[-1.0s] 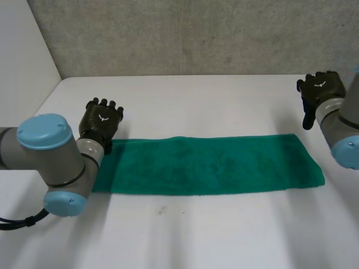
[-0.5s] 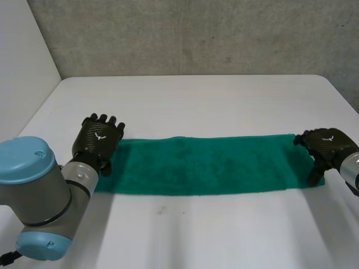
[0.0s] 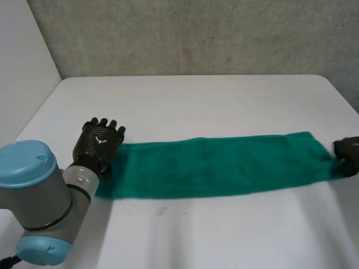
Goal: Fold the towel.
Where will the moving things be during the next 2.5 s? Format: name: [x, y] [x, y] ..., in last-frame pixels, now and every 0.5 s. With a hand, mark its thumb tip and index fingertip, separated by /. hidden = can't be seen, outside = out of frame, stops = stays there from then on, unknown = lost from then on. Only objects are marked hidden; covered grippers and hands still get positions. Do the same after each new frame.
green towel: [217, 167] [236, 172] [213, 173] [211, 172] [198, 172] [178, 173]
left robot hand: [107, 177]/[122, 129] [105, 175]/[120, 125] [128, 171]/[144, 118] [154, 179]/[169, 126] [136, 191]/[148, 139] [128, 183]/[137, 127]
right robot hand: [342, 173]/[336, 151] outside [197, 183]/[178, 154] [258, 183]/[243, 146] [232, 190]/[215, 161] [167, 208]/[134, 168]

